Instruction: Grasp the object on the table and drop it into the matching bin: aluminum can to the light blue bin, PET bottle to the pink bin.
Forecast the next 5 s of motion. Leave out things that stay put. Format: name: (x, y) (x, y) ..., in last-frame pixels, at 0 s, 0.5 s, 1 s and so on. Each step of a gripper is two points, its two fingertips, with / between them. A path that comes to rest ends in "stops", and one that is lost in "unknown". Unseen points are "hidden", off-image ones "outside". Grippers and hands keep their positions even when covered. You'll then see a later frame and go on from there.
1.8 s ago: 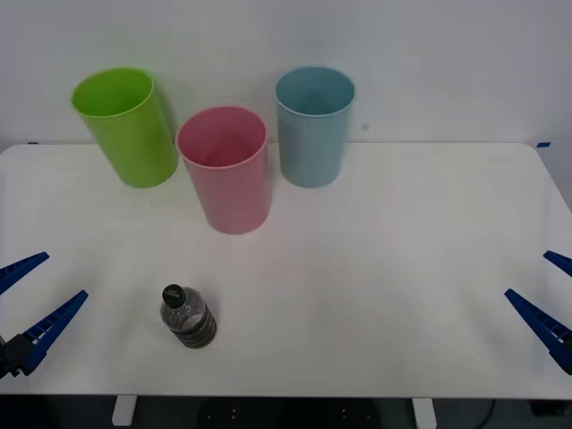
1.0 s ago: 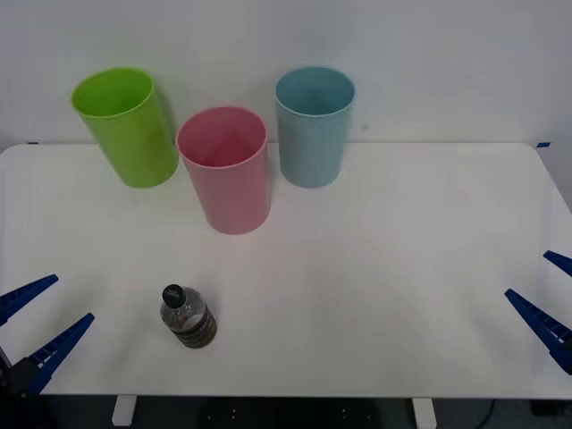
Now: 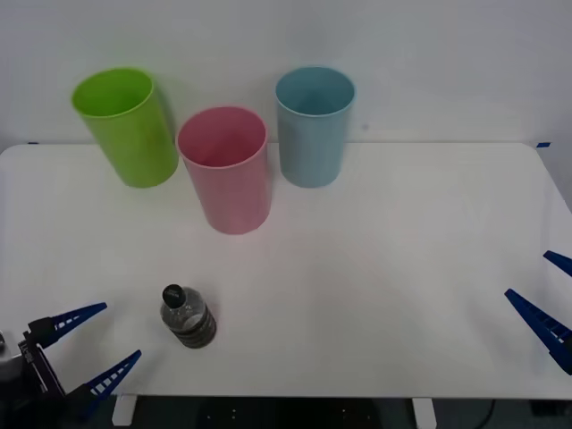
PET bottle with black cap: (189, 317) (189, 317) (189, 317) (189, 317) (189, 317) (187, 317) (182, 313) (160, 302) (118, 285) (81, 244) (48, 193)
robot's left gripper: (133, 349)/(101, 307) (160, 347)/(131, 304) (178, 340)/(150, 296) (196, 335)/(169, 290) (214, 332)/(186, 288) (212, 326)/(189, 291) (198, 308)/(192, 298) (188, 298)/(181, 289) (149, 278)/(142, 270) (85, 245)/(77, 240) (65, 181)/(57, 177)

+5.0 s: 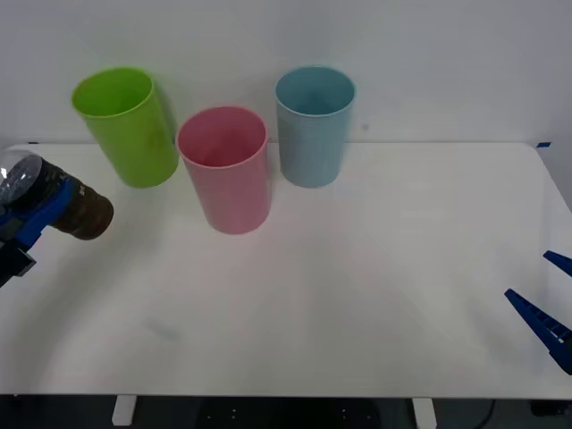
PET bottle with black cap: (48, 193) (52, 138) (111, 106) (165, 77) (194, 73) (201, 77) (229, 160) (233, 180) hidden hidden hidden
robot's left gripper: (65, 181)/(57, 177) (67, 125)/(60, 122) (124, 96)/(115, 92) (184, 75)/(175, 71) (214, 72)/(205, 68) (218, 73)/(204, 67) (225, 80)/(187, 67) (189, 100)/(153, 87) (135, 136)/(100, 118) (93, 174)/(56, 149) (58, 226)/(17, 191)

